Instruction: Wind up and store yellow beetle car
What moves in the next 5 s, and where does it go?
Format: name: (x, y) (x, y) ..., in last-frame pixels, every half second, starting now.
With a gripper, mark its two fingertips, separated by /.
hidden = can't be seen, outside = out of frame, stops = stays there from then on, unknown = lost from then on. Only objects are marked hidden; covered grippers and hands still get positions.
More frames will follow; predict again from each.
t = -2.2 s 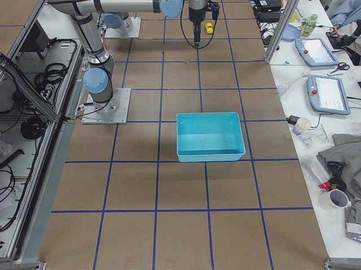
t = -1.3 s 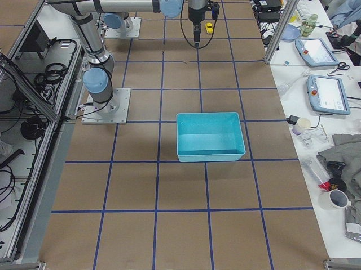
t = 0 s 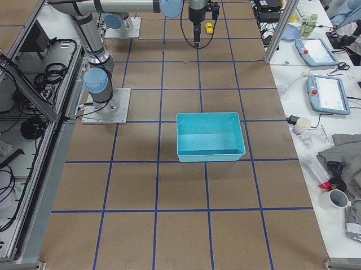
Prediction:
robot's left gripper: outside/(191, 3) outside/(191, 3) outside/(191, 3) outside/(196, 2) outside/(199, 0) outside/(203, 0) outside/(207, 0) (202, 9)/(214, 9) (204, 20)/(216, 19) (202, 26)/(213, 26) (203, 29)/(214, 29)

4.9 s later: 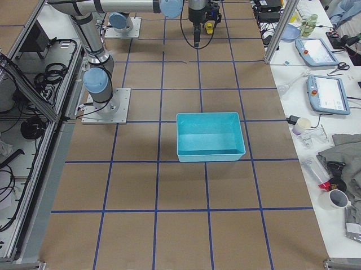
yellow beetle toy car: (209, 28) (212, 27) (214, 27) (213, 27) (212, 28) (210, 29) (210, 27) (209, 26) (208, 24) (207, 23) (206, 22)
robot's left gripper: (203, 29)/(214, 29) (204, 30)/(212, 30) (210, 29)/(215, 29) (211, 32)/(216, 32) (207, 33)/(213, 34) (207, 32)/(213, 33) (207, 30)/(212, 31) (206, 29)/(212, 29) (205, 27)/(210, 27) (204, 25)/(209, 26) (203, 24)/(208, 24)

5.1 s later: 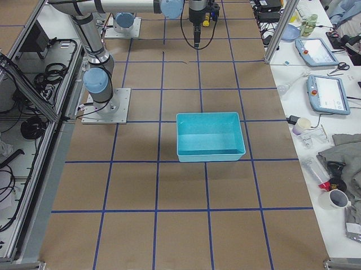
yellow beetle toy car: (206, 21) (205, 21) (206, 26) (206, 31) (207, 48) (208, 73) (209, 97) (209, 102) stops
robot's left gripper: (203, 23)/(208, 24) (202, 23)/(208, 24) (202, 23)/(208, 24) (201, 18)/(211, 19) (204, 6)/(215, 9) outside/(209, 1) outside/(206, 3) outside/(204, 2) outside/(201, 1) outside/(199, 2) outside/(197, 3)
robot's right gripper: (196, 36)/(197, 47) (196, 36)/(197, 47) (196, 36)/(197, 47) (196, 36)/(197, 47) (196, 36)/(197, 47) (196, 36)/(196, 48) (194, 37)/(194, 49) (192, 41)/(196, 52) (202, 48)/(207, 59) (198, 56)/(206, 66) (196, 65)/(210, 70)

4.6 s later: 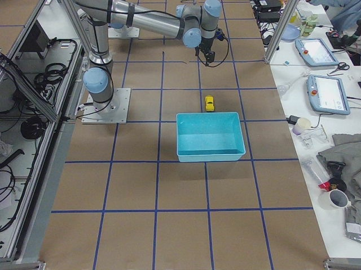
yellow beetle toy car: (209, 103) (209, 103) (209, 103) (209, 103) (209, 103) (209, 103) (210, 103) (218, 98) (222, 100) (218, 115) (214, 131)
robot's left gripper: outside/(199, 2) outside/(197, 3) outside/(196, 3) outside/(196, 2) outside outside stops
robot's right gripper: (197, 58)/(207, 66) (197, 70)/(211, 74) (200, 88)/(215, 90) (204, 98)/(219, 98) (202, 101)/(217, 100) (202, 102)/(216, 102) (206, 102)/(213, 102) (214, 96)/(221, 96) (221, 95)/(228, 93) (217, 113)/(226, 111) (209, 130)/(217, 128)

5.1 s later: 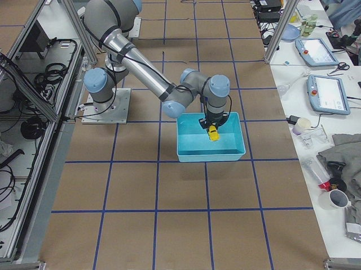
yellow beetle toy car: (213, 133) (209, 137) (205, 142) stops
robot's right gripper: (208, 131)/(216, 129) (204, 139)/(211, 137) (200, 136)/(213, 135) (203, 111)/(221, 112) (206, 71)/(224, 75) (198, 38)/(213, 45) (190, 23)/(198, 33) (195, 23)/(202, 33) (198, 27)/(203, 37) (198, 29)/(201, 39) (197, 30)/(199, 40)

